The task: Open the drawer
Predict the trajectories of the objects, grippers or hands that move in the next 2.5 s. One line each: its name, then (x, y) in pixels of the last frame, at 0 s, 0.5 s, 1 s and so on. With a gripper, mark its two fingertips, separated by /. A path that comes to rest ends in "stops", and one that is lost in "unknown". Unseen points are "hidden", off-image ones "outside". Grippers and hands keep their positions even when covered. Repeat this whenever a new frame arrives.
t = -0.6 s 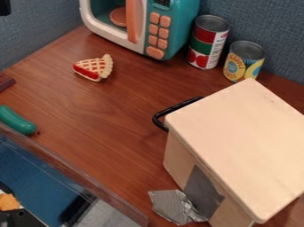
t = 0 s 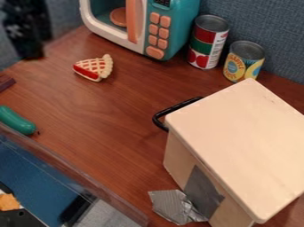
wooden drawer with red front: (227, 144) (227, 144) (227, 144) (227, 144) (227, 144) (218, 134)
black robot gripper: (31, 58)/(47, 39) (89, 77)/(92, 57) (147, 95)/(137, 76) (176, 112)/(159, 91) (177, 134)/(162, 118) (170, 127)/(156, 113)

